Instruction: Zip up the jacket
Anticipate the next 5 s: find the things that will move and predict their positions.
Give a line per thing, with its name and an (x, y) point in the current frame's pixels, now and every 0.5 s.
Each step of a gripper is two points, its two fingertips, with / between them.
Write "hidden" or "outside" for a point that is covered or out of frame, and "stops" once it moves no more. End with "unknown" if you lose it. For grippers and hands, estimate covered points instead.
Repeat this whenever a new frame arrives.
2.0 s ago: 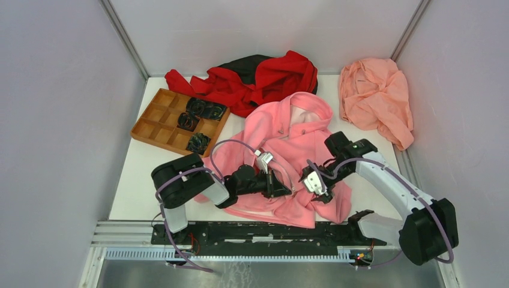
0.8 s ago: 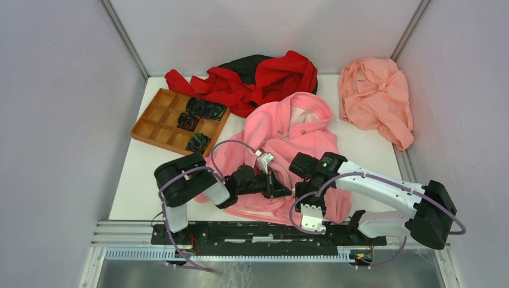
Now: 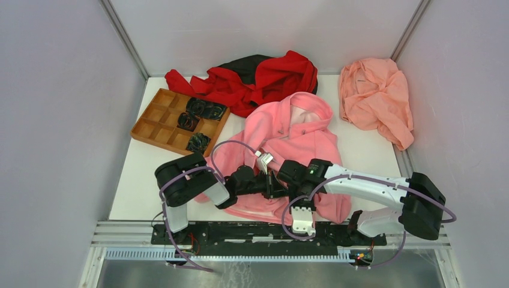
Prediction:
robot's right gripper: (297, 197)/(291, 197) (296, 203)/(291, 201) (287, 203)/(286, 195) (291, 202)/(293, 193) (291, 207)/(293, 202) (292, 209)/(296, 205) (291, 206)/(295, 203) stops

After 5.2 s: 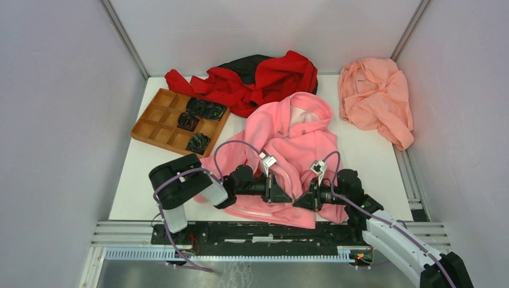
robot's right gripper: (293, 203)/(293, 203) (293, 206)/(293, 205) (294, 209)/(295, 209) (293, 206)/(293, 206) (292, 198)/(292, 198) (291, 196)/(291, 196) (290, 187)/(290, 187) (287, 192)/(287, 192) (288, 179)/(288, 179) (288, 175)/(288, 175) (285, 166)/(285, 166)

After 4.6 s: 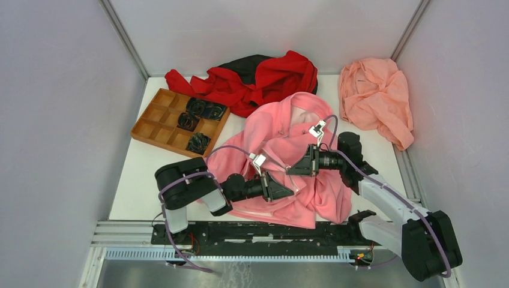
robot's left gripper: (294, 193)/(294, 193) (294, 192)/(294, 192) (277, 197)/(282, 199) (248, 175)/(257, 183) (247, 166)/(263, 180) (258, 163)/(272, 181) (266, 158)/(278, 177) (270, 154)/(279, 173) (279, 151)/(284, 170) (276, 158)/(279, 174) (277, 171)/(277, 171)
robot's right gripper: (287, 170)/(287, 170) (284, 163)/(284, 163) (281, 160)/(281, 160) (282, 165)/(282, 165) (283, 165)/(283, 165) (283, 166)/(283, 166) (283, 167)/(283, 167) (284, 170)/(284, 170) (284, 172)/(284, 172) (281, 163)/(281, 163) (279, 166)/(279, 164)

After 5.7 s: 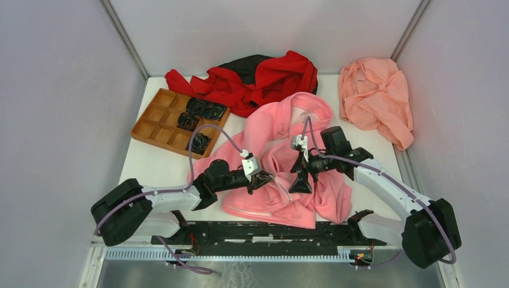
robot's left gripper: (275, 178)/(275, 178) (278, 176)/(278, 176) (263, 162)/(272, 176) (257, 177)/(262, 183) (263, 179)/(268, 182) (269, 170)/(272, 173) (269, 168)/(271, 171) (270, 170)/(271, 170) (270, 170)/(270, 170) (264, 168)/(264, 168) (261, 161)/(261, 161)
robot's right gripper: (289, 190)/(290, 172) (284, 190)/(284, 186) (286, 176)/(286, 176) (282, 169)/(282, 169) (280, 170)/(280, 170) (280, 171)/(280, 171) (280, 171)/(280, 171) (280, 172)/(280, 172) (282, 171)/(282, 171) (285, 167)/(285, 167) (283, 173)/(283, 173)

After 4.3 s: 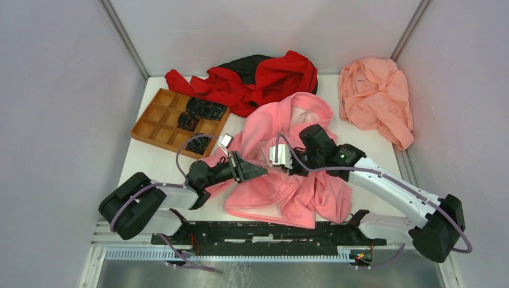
robot's left gripper: (267, 170)/(267, 170) (260, 162)/(260, 162) (268, 165)/(268, 165) (263, 157)/(263, 157) (260, 142)/(260, 142) (255, 107)/(255, 107) (240, 49)/(240, 49) (240, 145)/(247, 139) (253, 181)/(262, 179) (266, 188)/(266, 188) (268, 193)/(268, 193)
robot's right gripper: (284, 168)/(284, 168) (284, 172)/(284, 172) (281, 174)/(281, 174) (273, 173)/(273, 173) (271, 162)/(271, 162) (263, 146)/(263, 146) (259, 159)/(259, 159) (274, 190)/(274, 185) (270, 200)/(269, 193) (274, 205)/(272, 193) (289, 174)/(283, 150)

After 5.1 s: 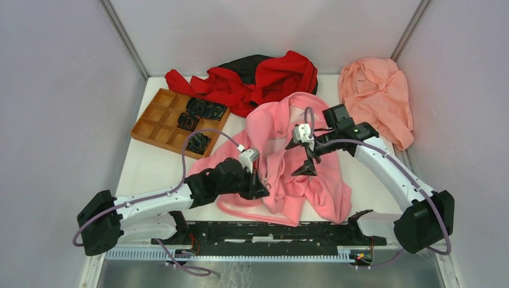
pink hooded jacket: (278, 162) (278, 162) (278, 162) (278, 162) (278, 162) (279, 158) (281, 139) (284, 129) stops
robot's left gripper: (268, 193)/(268, 193) (268, 185)/(268, 185) (265, 190)/(265, 190) (259, 193)/(259, 193) (258, 197)/(258, 197) (249, 191)/(249, 191) (243, 97)/(243, 97) (239, 155)/(239, 155) (237, 162)/(237, 162) stops
robot's right gripper: (292, 173)/(286, 149) (316, 167)/(325, 147) (315, 155)/(318, 131) (294, 130)/(294, 106) (271, 145)/(265, 124) (263, 117)/(263, 117) (307, 13)/(307, 13) (307, 119)/(311, 110) (307, 133)/(309, 110) (291, 152)/(290, 148) (287, 141)/(288, 135)

